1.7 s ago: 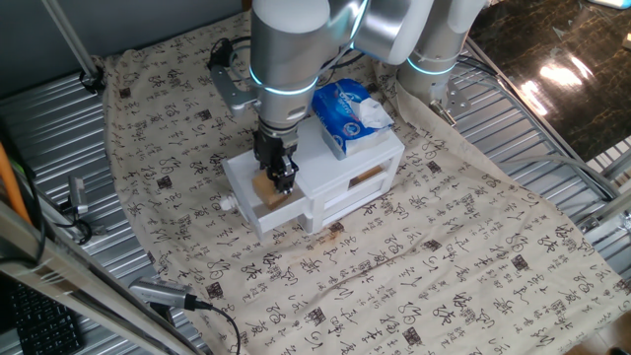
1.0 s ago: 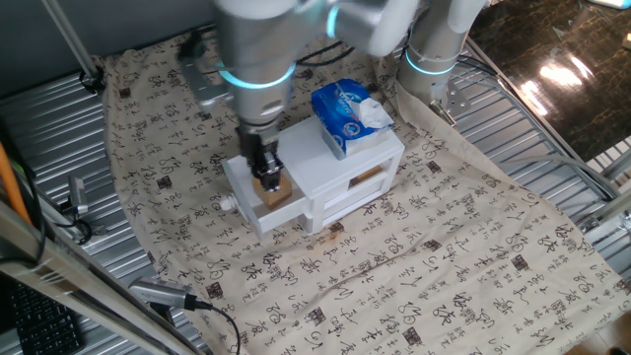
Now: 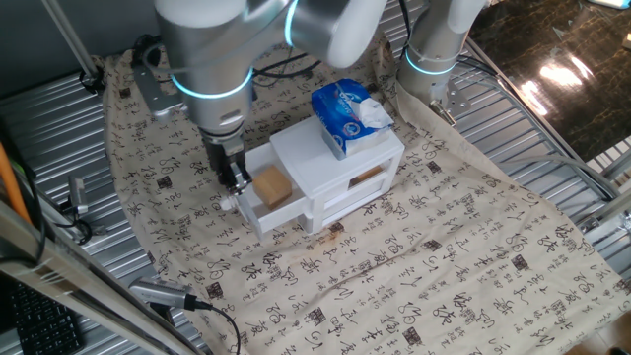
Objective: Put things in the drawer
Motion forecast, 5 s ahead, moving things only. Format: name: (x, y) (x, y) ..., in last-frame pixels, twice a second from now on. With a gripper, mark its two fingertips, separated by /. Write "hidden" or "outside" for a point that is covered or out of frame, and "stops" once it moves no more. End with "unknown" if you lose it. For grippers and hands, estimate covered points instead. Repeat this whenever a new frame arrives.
gripper: (233, 191)/(228, 183) (225, 197)/(219, 188) (223, 208)/(213, 192) (225, 213)/(213, 190) (224, 214)/(213, 191) (224, 209)/(216, 193) (224, 209)/(216, 194) (225, 209)/(214, 196) (225, 208)/(215, 194) (223, 211)/(215, 196) (223, 215)/(211, 193)

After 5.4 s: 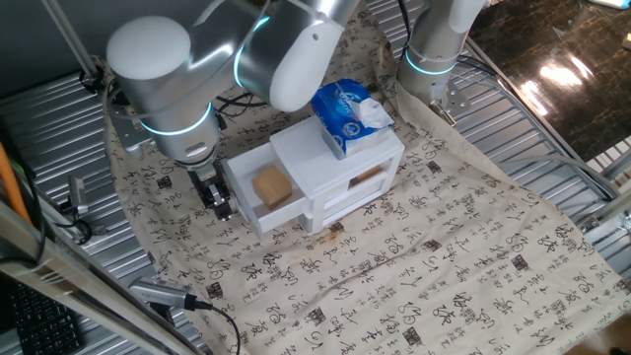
white plastic drawer with white knob: (274, 187) (274, 187) (274, 187) (274, 187) (274, 187) (274, 187) (275, 187) (276, 187) (279, 186) (283, 184) (287, 183)
gripper: (223, 216)/(211, 194) (224, 216)/(213, 194) (228, 213)/(218, 191) (232, 211)/(221, 189) (234, 210)/(223, 188) (234, 210)/(224, 188) (234, 210)/(224, 188) (234, 212)/(225, 189) (240, 215)/(230, 193) (244, 213)/(235, 191) (248, 212)/(238, 189)

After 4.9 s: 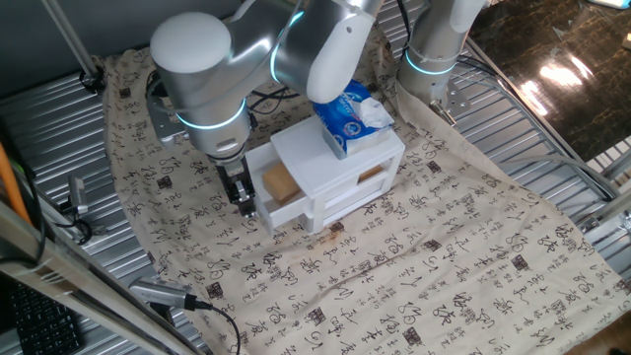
white plastic drawer with white knob: (286, 183) (291, 181) (295, 180) (295, 180) (298, 179) (307, 176) (314, 173) (321, 171) (325, 170) (329, 168) (331, 167)
tan wooden block: (282, 182) (286, 180) (290, 179) (290, 179) (293, 178) (301, 175) hidden hidden hidden hidden hidden
gripper: (247, 212)/(237, 189) (253, 209)/(243, 187) (256, 207)/(246, 185) (257, 208)/(247, 185) (262, 206)/(252, 183) (269, 203)/(258, 181) (277, 200)/(266, 178) (283, 198)/(272, 176) (288, 196)/(276, 174) (292, 194)/(280, 173) (295, 194)/(282, 172)

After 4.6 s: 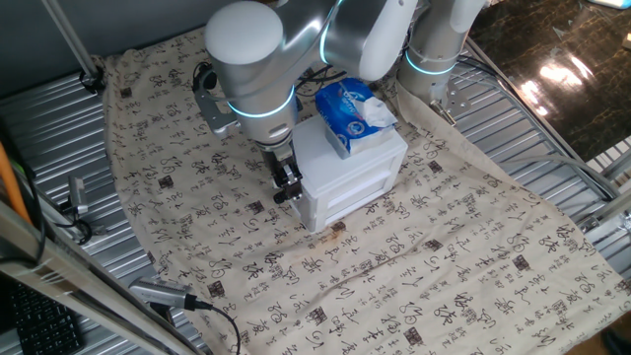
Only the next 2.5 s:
gripper: (293, 194)/(280, 173) (296, 193)/(283, 172) (293, 194)/(279, 173) (269, 203)/(256, 182) (233, 220)/(220, 198) (233, 220)/(217, 199)

